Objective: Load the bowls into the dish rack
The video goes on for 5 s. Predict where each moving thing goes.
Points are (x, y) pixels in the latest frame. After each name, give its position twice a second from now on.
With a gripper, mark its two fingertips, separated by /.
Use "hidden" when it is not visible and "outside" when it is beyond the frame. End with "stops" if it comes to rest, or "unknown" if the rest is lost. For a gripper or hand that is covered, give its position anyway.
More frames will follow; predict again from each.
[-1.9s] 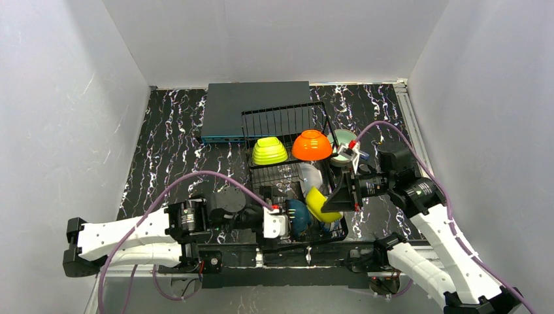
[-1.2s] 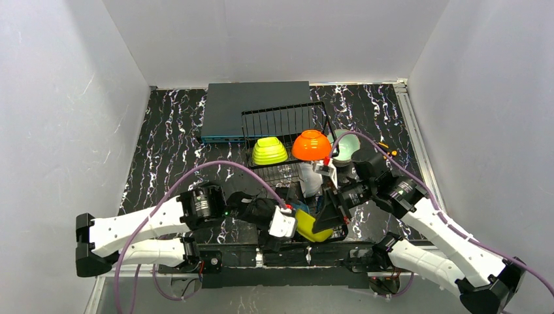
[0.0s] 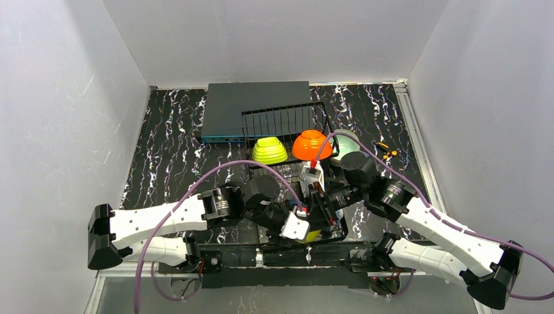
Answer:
small yellow bowl: (306, 228) (297, 222) (279, 219) (268, 215) (263, 209) (267, 201) (270, 194) (273, 190) (276, 188) (278, 185) (282, 182)
robot's left gripper: (306, 226)/(300, 243) (295, 228)/(294, 238) (284, 226)/(286, 235) (275, 214)/(281, 217) (270, 203)/(277, 203) (276, 195)/(281, 196) (277, 189)/(283, 190) (280, 185)/(286, 185) (282, 181)/(288, 182) (284, 178)/(290, 178) (288, 175)/(294, 174)
robot's right gripper: (299, 230)/(299, 229) (297, 227)/(301, 212) (297, 219)/(304, 202) stops

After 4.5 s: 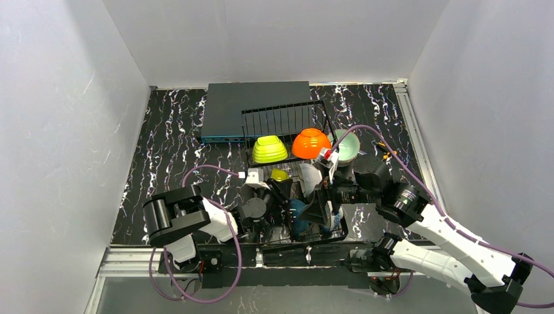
small yellow bowl: (278, 185) (282, 182) (284, 181) (287, 181) stops
robot's left gripper: (285, 177)/(291, 177) (289, 174)/(295, 174) (291, 174)/(297, 174) (292, 174)/(297, 173) (297, 175)/(302, 174) (291, 180)/(302, 178) (286, 183)/(298, 181) (280, 187)/(293, 187) (283, 188)/(293, 188) (279, 188)/(296, 189) (269, 190)/(286, 192)

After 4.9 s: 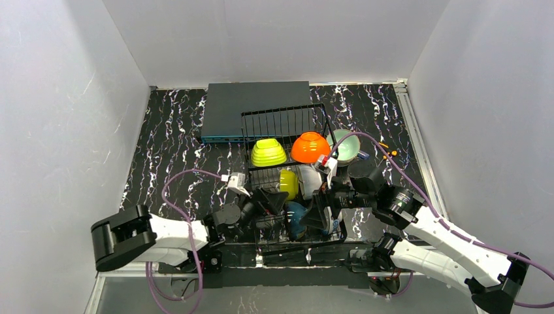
robot's left gripper: (270, 190)/(287, 191) (257, 195)/(274, 199) (244, 202)/(268, 205) (244, 208)/(269, 213) (242, 194)/(267, 197) (225, 190)/(250, 187) (224, 184)/(248, 183) stops
robot's right gripper: (299, 221)/(309, 205) (306, 212)/(320, 197) (332, 196)/(352, 191) (341, 187)/(366, 185) (330, 184)/(355, 179) (335, 178)/(358, 176) (348, 166)/(367, 171) (352, 154)/(370, 162) (356, 141)/(368, 147) (356, 139)/(365, 142) (356, 143)/(356, 143)

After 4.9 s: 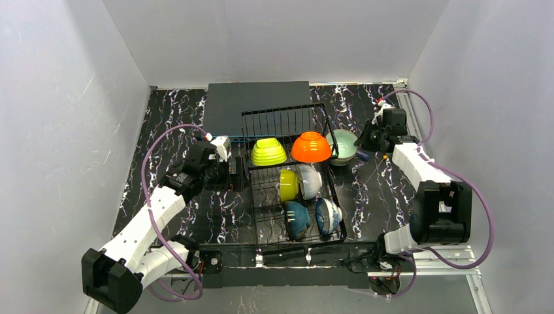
mint green bowl: (342, 145) (344, 141) (355, 123) (355, 108) (343, 116) (328, 130) (314, 153) (306, 187) (311, 208) (314, 222) (315, 223)
robot's left gripper: (226, 184)/(249, 184) (226, 184)/(250, 185) (227, 185)/(250, 185) (227, 184)/(250, 185) (227, 183)/(250, 184) (223, 181)/(247, 182) (212, 178)/(237, 178) (202, 177)/(228, 180) (219, 178)/(240, 191) (236, 171)/(249, 192) (276, 165)/(285, 196)
robot's right gripper: (356, 143)/(357, 143) (359, 142)/(359, 142) (373, 126)/(373, 126) (379, 105)/(379, 105) (358, 105)/(358, 105) (343, 120)/(343, 120) (321, 140)/(321, 140) (316, 176)/(316, 176) (323, 206)/(323, 206) (325, 212)/(325, 212) (326, 212)/(326, 212)

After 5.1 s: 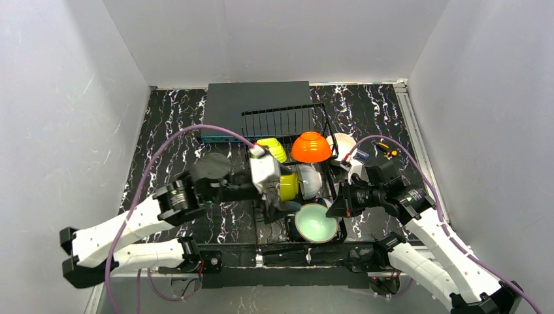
mint green bowl: (316, 223) (318, 225) (318, 225) (318, 225) (317, 224) (315, 222) (303, 214) (283, 202) (257, 200) (261, 198) (263, 194)
robot's left gripper: (293, 174)/(300, 208) (309, 210)/(302, 239) (315, 229)/(309, 241) (311, 238)/(309, 242) (310, 240)/(308, 243) (311, 240)/(310, 243) (310, 226)/(310, 230) (289, 214)/(291, 216) (264, 205)/(266, 206) (267, 197)/(269, 198) (268, 189)/(269, 189)
robot's right gripper: (327, 213)/(327, 213) (329, 215)/(329, 215) (330, 215)/(330, 215) (330, 215)/(330, 215) (323, 216)/(332, 213) (320, 213)/(334, 207) (324, 200)/(339, 192) stops

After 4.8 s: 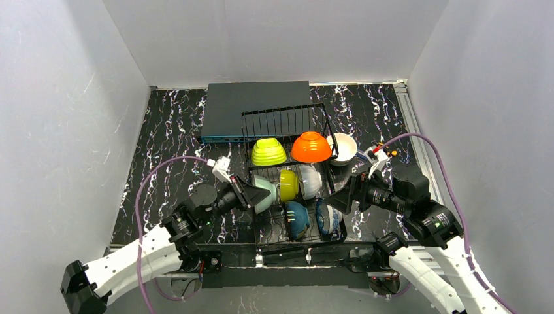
mint green bowl: (263, 194) (263, 192) (264, 190) (264, 190) (268, 189) stops
robot's left gripper: (268, 191)/(270, 191) (266, 187)/(267, 186) (266, 183)/(267, 183) (267, 183)/(267, 182) (270, 184)/(271, 183) (276, 181)/(277, 180) (275, 182)/(275, 181) (274, 184)/(274, 183) (272, 185)/(276, 180) (269, 184)/(274, 178) (259, 192)/(267, 188)

